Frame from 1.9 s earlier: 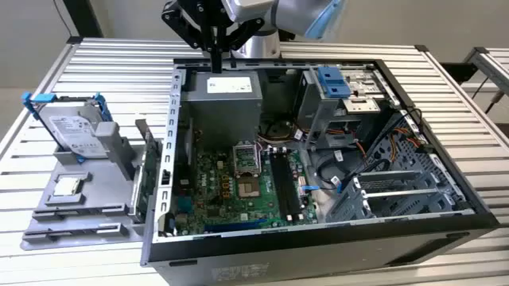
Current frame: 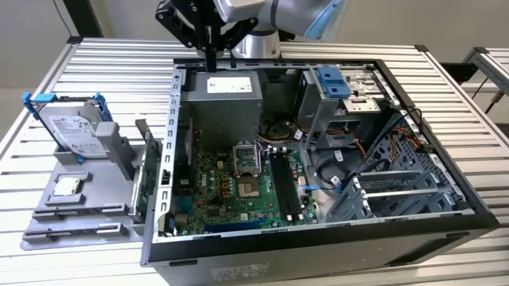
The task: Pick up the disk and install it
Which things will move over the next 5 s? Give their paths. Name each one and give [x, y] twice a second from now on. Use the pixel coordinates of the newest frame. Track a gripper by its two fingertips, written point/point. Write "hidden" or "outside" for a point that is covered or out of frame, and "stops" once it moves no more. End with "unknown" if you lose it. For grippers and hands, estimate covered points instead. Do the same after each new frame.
gripper: [213, 70]/[213, 70] [207, 69]/[207, 69] [198, 69]/[198, 69] [190, 69]/[190, 69] [180, 68]/[180, 68] [168, 68]/[168, 68] [158, 66]/[158, 66] [148, 64]/[148, 64] [137, 63]/[137, 63] [124, 62]/[124, 62] [110, 61]/[110, 61]

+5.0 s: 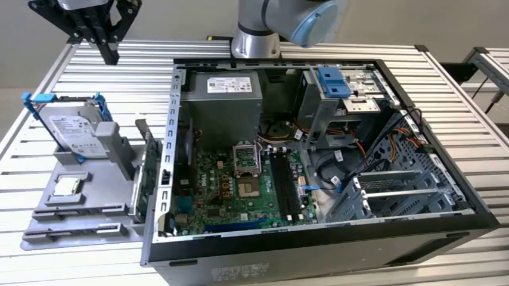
gripper: [110, 61]/[110, 61] [94, 61]/[94, 61] [79, 61]/[79, 61] [69, 61]/[69, 61] [65, 61]/[65, 61] [53, 60]/[53, 60] [45, 60]/[45, 60] [39, 60]/[39, 60] [31, 61]/[31, 61] [22, 64]/[22, 64] [21, 65]/[21, 65]

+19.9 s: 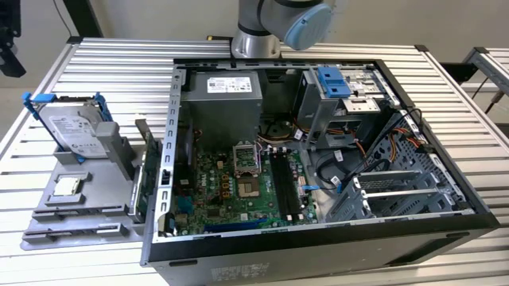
gripper: [13, 74]/[13, 74] [14, 74]/[14, 74] [15, 75]/[15, 75] [16, 76]/[16, 76] [17, 77]/[17, 77] [17, 77]/[17, 77] [17, 77]/[17, 77] [17, 77]/[17, 77] [17, 77]/[16, 78] [32, 53]/outside [31, 54]/outside

